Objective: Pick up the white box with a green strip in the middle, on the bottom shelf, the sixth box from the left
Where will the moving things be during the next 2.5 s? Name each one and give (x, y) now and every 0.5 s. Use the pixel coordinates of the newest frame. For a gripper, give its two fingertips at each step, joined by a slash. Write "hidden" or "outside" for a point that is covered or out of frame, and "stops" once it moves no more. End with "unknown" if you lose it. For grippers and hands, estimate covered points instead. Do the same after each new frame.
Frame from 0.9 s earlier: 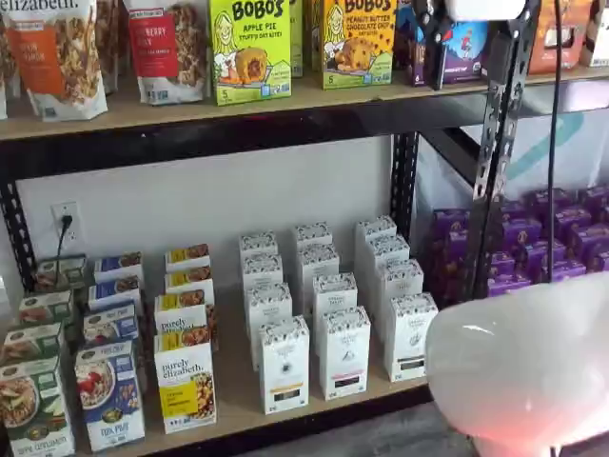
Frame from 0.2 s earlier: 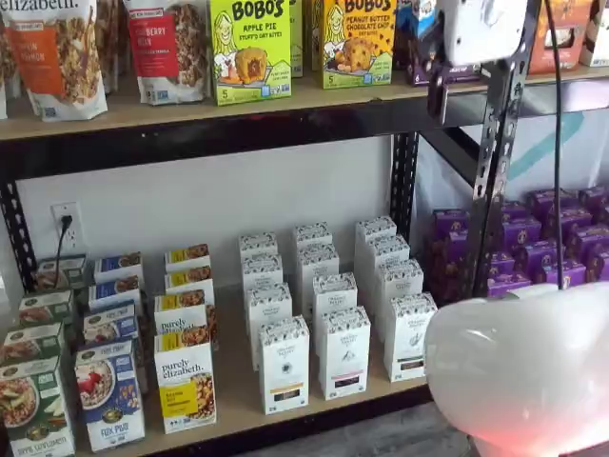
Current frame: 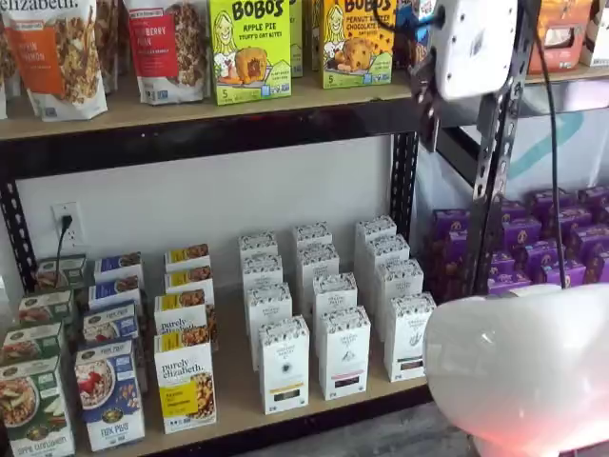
white gripper with black fingers: (430, 151)/(487, 152) (402, 223)/(455, 225) (398, 288)/(447, 286) (395, 315)/(442, 311) (391, 330)/(437, 325) (387, 328)/(432, 322)

